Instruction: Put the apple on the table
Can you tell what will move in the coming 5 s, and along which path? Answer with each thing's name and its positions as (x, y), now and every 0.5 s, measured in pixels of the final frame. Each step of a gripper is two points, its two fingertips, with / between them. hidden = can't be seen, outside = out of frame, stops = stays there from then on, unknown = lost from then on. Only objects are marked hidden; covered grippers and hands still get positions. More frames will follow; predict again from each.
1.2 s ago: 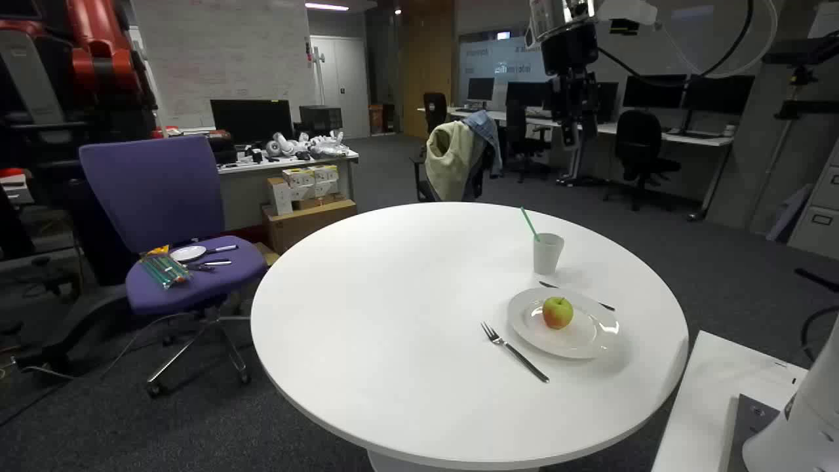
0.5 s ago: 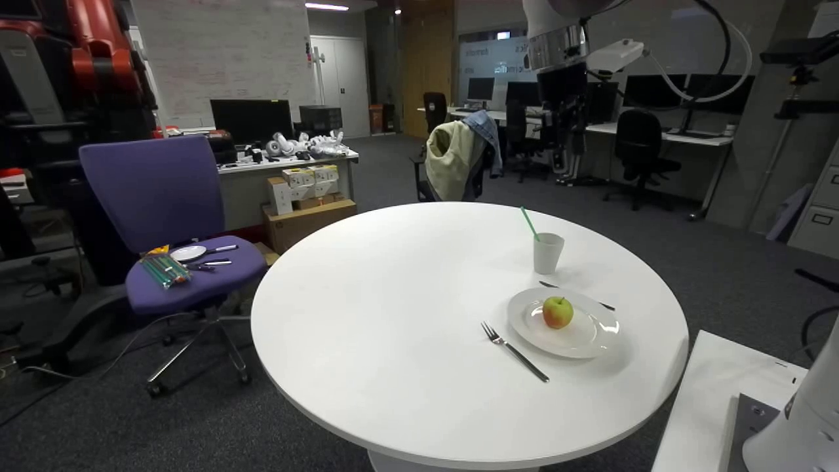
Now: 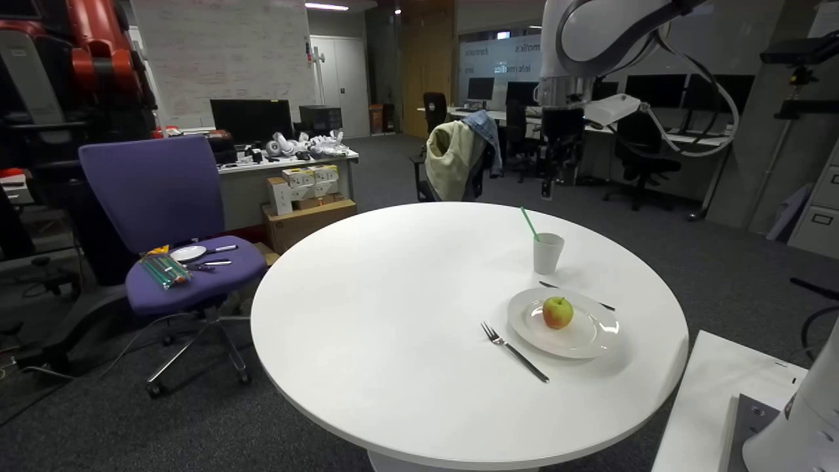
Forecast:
gripper: (567, 186)/(548, 199) (568, 187)/(548, 200) (569, 200)/(549, 214) (573, 239)/(553, 254) (572, 258)/(553, 273) (570, 275)/(552, 291) (570, 275)/(552, 292) (570, 286)/(553, 304) (571, 297)/(555, 315) (568, 303)/(555, 317) (567, 303)/(555, 317)

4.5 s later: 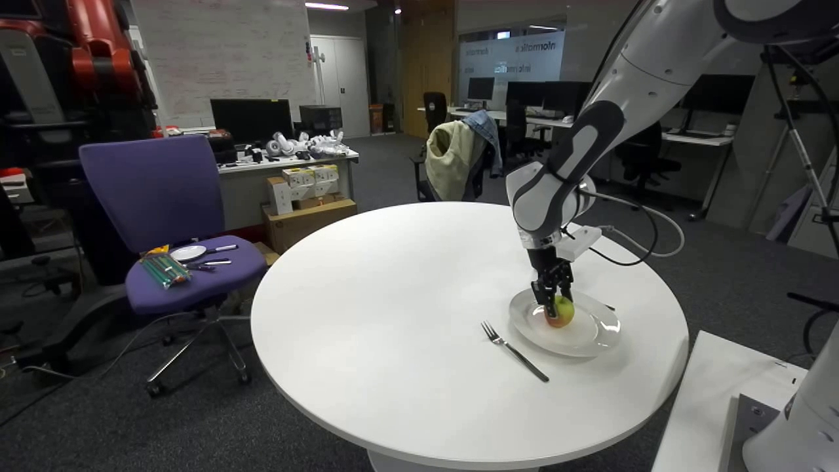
red-green apple: (558, 311) (552, 309) (543, 308) (516, 305) (496, 313) (480, 332) (470, 347) (448, 363) (444, 366) stops
gripper: (568, 303)/(555, 317) (567, 303)/(555, 317) (553, 300)/(541, 315) (525, 294)/(513, 313) (504, 300)/(495, 321) (485, 320)/(484, 340) (472, 333)/(478, 352) (446, 350)/(458, 369) (437, 347)/(453, 370) (440, 337)/(456, 361) (454, 321)/(460, 344)

